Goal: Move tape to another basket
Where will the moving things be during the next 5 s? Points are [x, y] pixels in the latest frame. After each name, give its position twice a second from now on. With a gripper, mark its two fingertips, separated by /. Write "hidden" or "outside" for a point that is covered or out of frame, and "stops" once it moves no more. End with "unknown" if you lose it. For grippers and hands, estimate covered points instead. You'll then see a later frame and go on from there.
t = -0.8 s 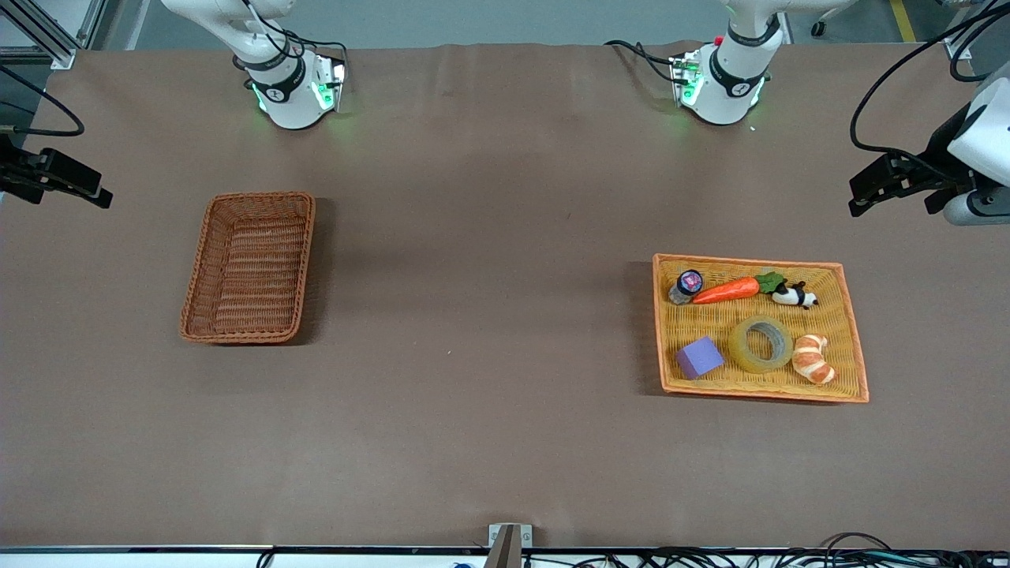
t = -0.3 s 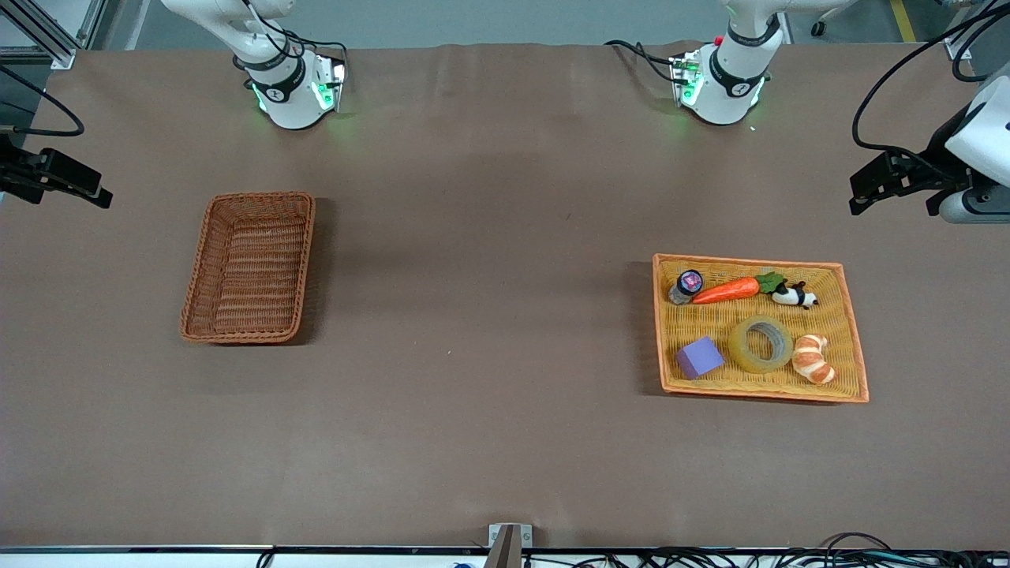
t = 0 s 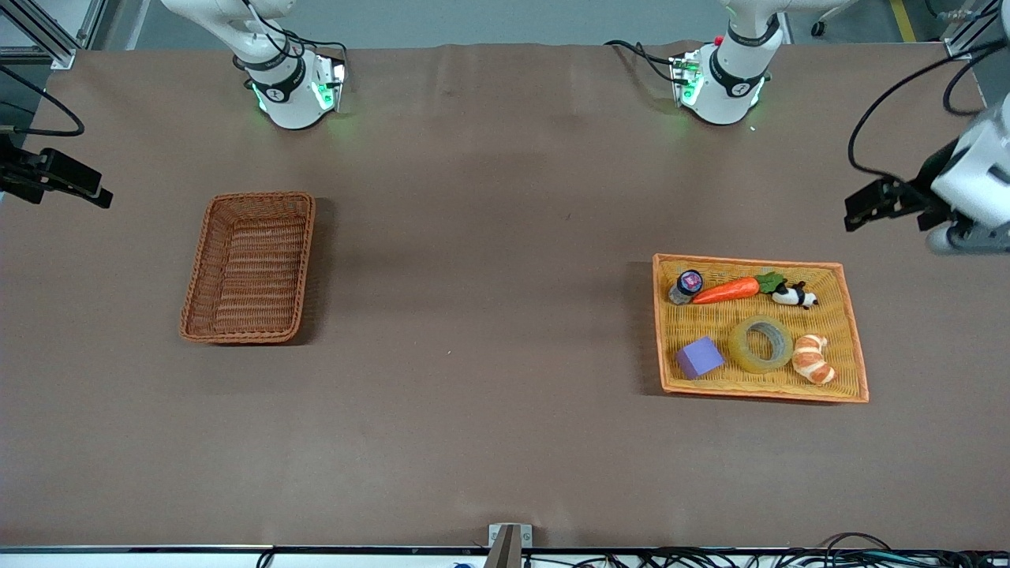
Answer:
yellowish tape roll: [761, 344] [761, 344] [761, 344] [765, 349] [717, 336] [607, 315] [466, 301] stops
robot's left gripper: [849, 227]/[916, 226] [799, 329]/[851, 327] [764, 344]/[804, 342] [773, 342]/[783, 341] [795, 343]/[806, 343] [590, 311]/[601, 312] [482, 300]/[492, 301] [464, 293]/[496, 294] [671, 315]/[733, 306] [826, 264]/[899, 259] [828, 242]/[895, 236]
robot's right gripper: [44, 198]/[107, 202] [44, 198]/[108, 202] [44, 198]/[108, 202] [44, 198]/[108, 202] [44, 198]/[108, 201] [44, 197]/[108, 201] [45, 196]/[108, 200] [77, 203]/[137, 203] [277, 262]/[331, 257] [417, 277]/[462, 273] [420, 292]/[461, 286]

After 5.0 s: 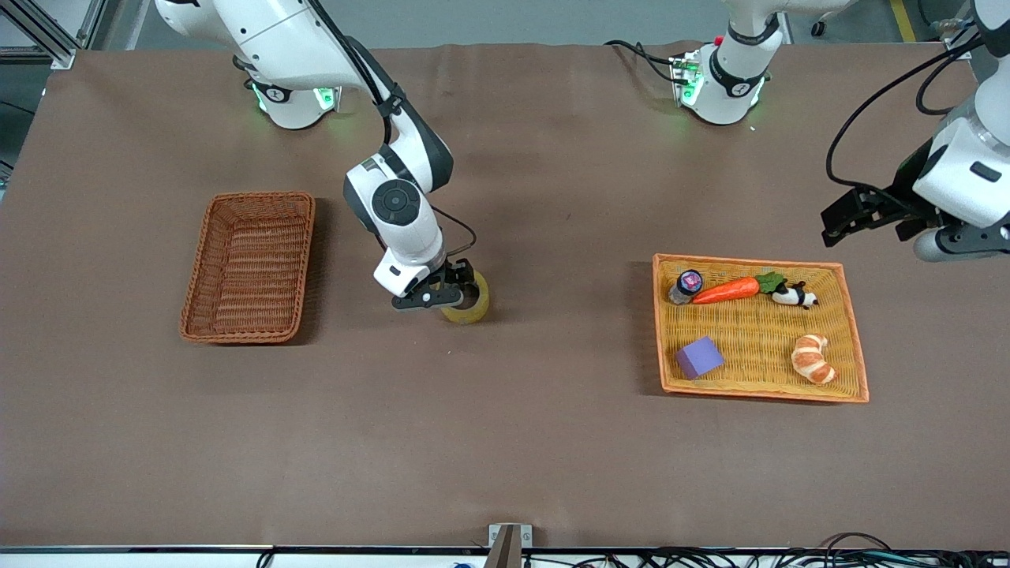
yellowish tape roll: [462, 295] [462, 295] [428, 289] [393, 282] [329, 271] [265, 260] stops
robot's left gripper: [828, 242]/[895, 236] [830, 212]/[896, 207] [828, 209]/[894, 207] stops
robot's right gripper: [420, 292]/[461, 286] [425, 296]/[464, 290] [440, 296]/[451, 295] [363, 282]/[374, 283] [236, 265]/[247, 264] [228, 265]/[238, 263] [231, 268]/[241, 265] [197, 277]/[234, 270] [104, 249]/[160, 246] [34, 196]/[98, 201] [53, 199]/[115, 201]

